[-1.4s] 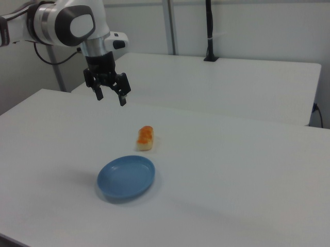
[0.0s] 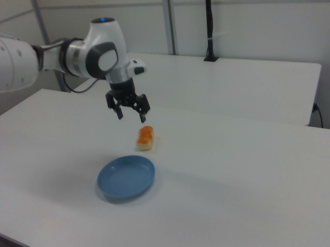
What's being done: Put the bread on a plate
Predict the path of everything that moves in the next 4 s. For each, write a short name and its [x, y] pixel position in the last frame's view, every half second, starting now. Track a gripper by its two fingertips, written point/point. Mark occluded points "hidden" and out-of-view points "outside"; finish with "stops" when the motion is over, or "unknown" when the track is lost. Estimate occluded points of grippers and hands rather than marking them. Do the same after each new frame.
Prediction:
orange-topped bread roll: [145, 138] [145, 138] [146, 135] [146, 131] [141, 135] [129, 149] [128, 161] [129, 171] [130, 179]
gripper: [148, 122]/[127, 120] [164, 136]/[145, 134] [161, 137]/[145, 136] [155, 136]/[151, 136] [150, 127]/[146, 127] [137, 149]/[131, 148] [137, 166]/[129, 166] [143, 169]/[123, 167] [148, 133]/[125, 131]

